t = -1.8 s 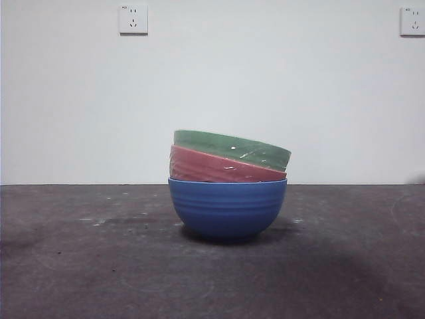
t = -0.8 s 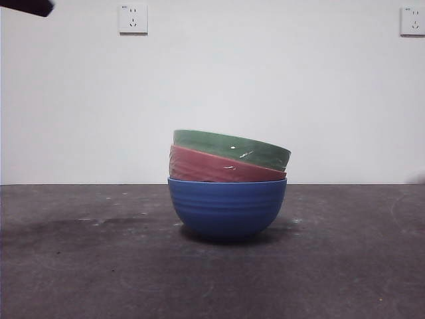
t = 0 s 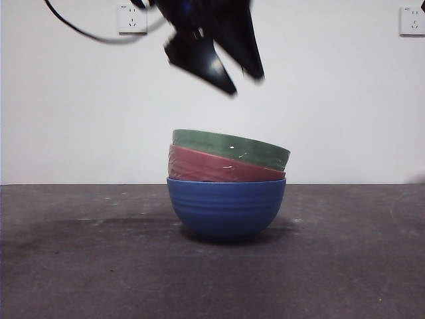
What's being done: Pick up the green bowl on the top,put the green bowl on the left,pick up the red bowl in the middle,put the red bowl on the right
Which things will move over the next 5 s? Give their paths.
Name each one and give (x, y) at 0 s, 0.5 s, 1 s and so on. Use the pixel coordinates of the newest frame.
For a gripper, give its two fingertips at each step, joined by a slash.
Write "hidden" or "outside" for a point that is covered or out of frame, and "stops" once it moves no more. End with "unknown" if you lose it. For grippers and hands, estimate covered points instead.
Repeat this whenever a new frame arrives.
green bowl: (230, 169) (230, 169) (218, 165) (212, 93) (92, 37) (75, 157) (76, 207) stops
red bowl: (226, 185) (226, 185) (216, 184) (223, 185) (223, 185) (223, 185) (223, 185) (223, 185) (223, 185) (222, 176) (228, 121)
left gripper: (234, 94)/(260, 79) (235, 143)/(253, 144) (241, 141)/(245, 141) (242, 61)/(247, 61) outside (111, 131)/(116, 131) (106, 162)/(120, 161) (96, 118)/(129, 114) outside outside outside
right gripper: (422, 7)/(424, 11) (422, 7)/(424, 11) (422, 7)/(424, 11) (422, 7)/(424, 11) (422, 7)/(424, 11) (422, 7)/(424, 11) (409, 12)/(419, 20) (328, 35)/(356, 54) (194, 91)/(226, 107) (179, 159)/(197, 155) (185, 100)/(192, 98)

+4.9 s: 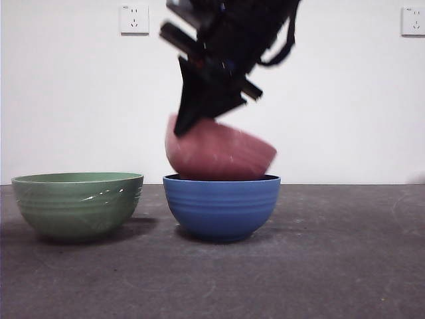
red bowl: (220, 154) (272, 131) (341, 170) (362, 210) (361, 218) stops
right gripper: (177, 134)/(185, 133) (225, 109)/(232, 107) (287, 149)/(295, 145) (288, 170)/(312, 169) (343, 32)/(351, 34) (405, 20)/(408, 25) (415, 30)/(417, 36) (416, 35)/(419, 41) (416, 38)/(420, 44) (418, 41)/(422, 46) (419, 43)/(422, 48)

